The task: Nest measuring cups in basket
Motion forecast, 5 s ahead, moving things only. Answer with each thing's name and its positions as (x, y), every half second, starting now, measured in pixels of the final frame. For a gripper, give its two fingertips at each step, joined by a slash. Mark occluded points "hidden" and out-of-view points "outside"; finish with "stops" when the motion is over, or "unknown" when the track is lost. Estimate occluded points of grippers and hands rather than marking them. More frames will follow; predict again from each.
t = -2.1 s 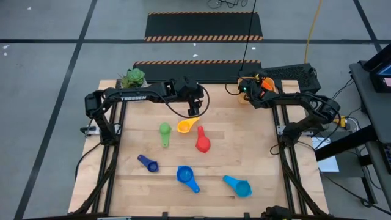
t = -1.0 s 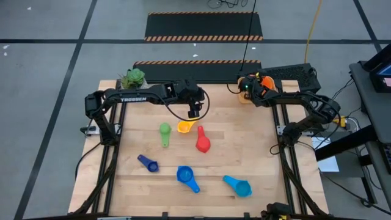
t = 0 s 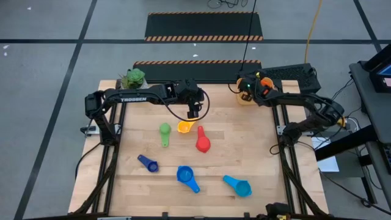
robot's left gripper: (201, 94)/(202, 103) (201, 95)/(202, 104) (202, 93)/(204, 102) (204, 92)/(205, 102) (202, 94)/(203, 103) (202, 94)/(203, 103) (193, 98)/(193, 107) (190, 120)/(189, 130) (184, 154)/(181, 164) (183, 179)/(179, 188) (183, 176)/(180, 185)
robot's right gripper: (248, 81)/(251, 76) (248, 82)/(253, 77) (247, 76)/(254, 72) (251, 75)/(256, 72) (249, 83)/(254, 79) (247, 85)/(251, 81) (242, 94)/(247, 90) (235, 121)/(237, 116) (230, 124)/(232, 118) (224, 127)/(226, 120) (221, 126)/(223, 119)

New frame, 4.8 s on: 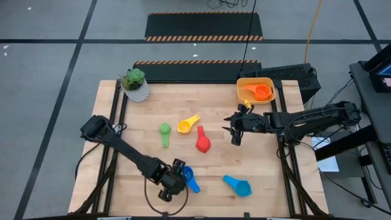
royal blue measuring cup: (187, 178) (188, 173) (190, 167) (194, 166) (196, 170) (195, 171) (195, 171) (195, 170) (195, 164) (196, 153) (197, 152)
robot's left gripper: (183, 178)/(179, 187) (182, 175)/(180, 179) (185, 170)/(184, 170) (189, 169)/(189, 169) (190, 172)/(189, 172) (188, 174)/(187, 174) (188, 172)/(188, 173) (188, 172)/(188, 173) (188, 168)/(188, 168) (191, 155)/(190, 155) (191, 157)/(190, 157)
robot's right gripper: (222, 127)/(224, 120) (221, 126)/(222, 119) (221, 126)/(222, 119) (216, 147)/(214, 139) (209, 161)/(205, 153) (203, 167)/(199, 160) (204, 168)/(200, 161) (204, 168)/(200, 161) (207, 156)/(205, 148) (208, 159)/(206, 151) (198, 160)/(197, 153)

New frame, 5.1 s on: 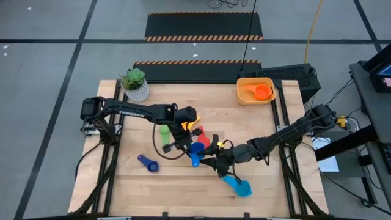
royal blue measuring cup: (197, 153) (198, 153) (211, 146) (217, 129) (218, 126) (219, 124) (219, 124) (214, 130) stops
robot's left gripper: (191, 157)/(190, 157) (193, 156)/(192, 157) (203, 129)/(200, 137) (208, 122)/(207, 132) (212, 117)/(213, 127) (213, 117)/(213, 120) (213, 117)/(213, 118) (208, 121)/(208, 121) (206, 121)/(206, 121) stops
robot's right gripper: (198, 160)/(197, 153) (197, 155)/(197, 155) (208, 142)/(208, 142) (217, 124)/(217, 124) (218, 118)/(218, 118) (217, 118)/(217, 118) (216, 120)/(217, 119) (219, 124)/(220, 118) (223, 132)/(224, 123) (221, 135)/(220, 127) (217, 139)/(216, 133)

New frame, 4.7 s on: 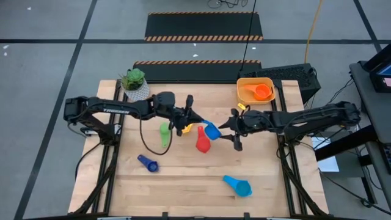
royal blue measuring cup: (211, 130) (213, 128) (214, 125) (214, 123) (214, 125) (214, 126) (214, 127) (214, 128) (213, 129) (213, 130) (227, 109)
robot's left gripper: (204, 120)/(203, 121) (204, 121)/(204, 121) (205, 118)/(203, 122) (205, 117)/(204, 122) (205, 119)/(204, 120) (205, 114)/(203, 119) (206, 118)/(205, 119) (205, 119)/(205, 119) (205, 124)/(205, 124) (205, 124)/(205, 124) (199, 103)/(199, 110)
robot's right gripper: (219, 137)/(218, 129) (215, 139)/(215, 137) (215, 134)/(215, 134) (215, 133)/(215, 132) (215, 136)/(215, 136) (215, 137)/(215, 137) (215, 137)/(215, 137) (217, 138)/(216, 135) (220, 139)/(219, 135) (219, 137)/(219, 137) (229, 119)/(229, 119)

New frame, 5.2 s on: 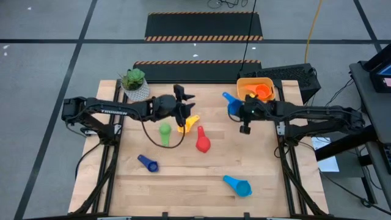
royal blue measuring cup: (234, 105) (249, 90) (257, 84) (258, 88) (257, 92) stops
robot's left gripper: (195, 96)/(195, 104) (190, 91)/(191, 99) (191, 92)/(191, 99) (191, 92)/(191, 99) (191, 92)/(191, 99) (191, 92)/(191, 99) (191, 93)/(191, 101) (191, 97)/(191, 104) (194, 114)/(193, 122) (192, 132)/(190, 140) (195, 135)/(193, 143)
robot's right gripper: (235, 114)/(235, 114) (252, 99)/(252, 98) (261, 93)/(261, 93) (261, 95)/(261, 95) (261, 101)/(261, 101) (258, 102)/(258, 98) (258, 99)/(258, 95) (247, 100)/(249, 96) (234, 118)/(236, 113) (225, 123)/(227, 119) (218, 131)/(218, 126)

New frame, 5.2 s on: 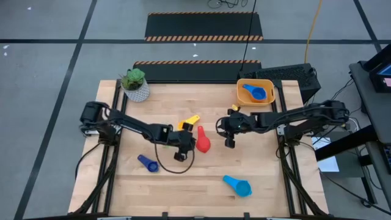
red measuring cup: (203, 141) (213, 145) (214, 146) (215, 146) (217, 145) (218, 142) (224, 126) (223, 116) (221, 117) stops
robot's left gripper: (196, 140)/(194, 147) (204, 147)/(203, 154) (203, 138)/(200, 145) (205, 137)/(200, 141) (205, 138)/(203, 139) (206, 137)/(206, 137) (210, 126)/(210, 127) (208, 122)/(208, 122) (206, 123)/(206, 123) stops
robot's right gripper: (217, 132)/(217, 128) (215, 135)/(215, 131) (220, 136)/(220, 131) (221, 136)/(221, 131) (222, 136)/(222, 132) (223, 132)/(223, 127) (228, 120)/(230, 115) (231, 118)/(233, 113) (224, 120)/(227, 113) (224, 114)/(225, 112) (224, 112)/(224, 112)

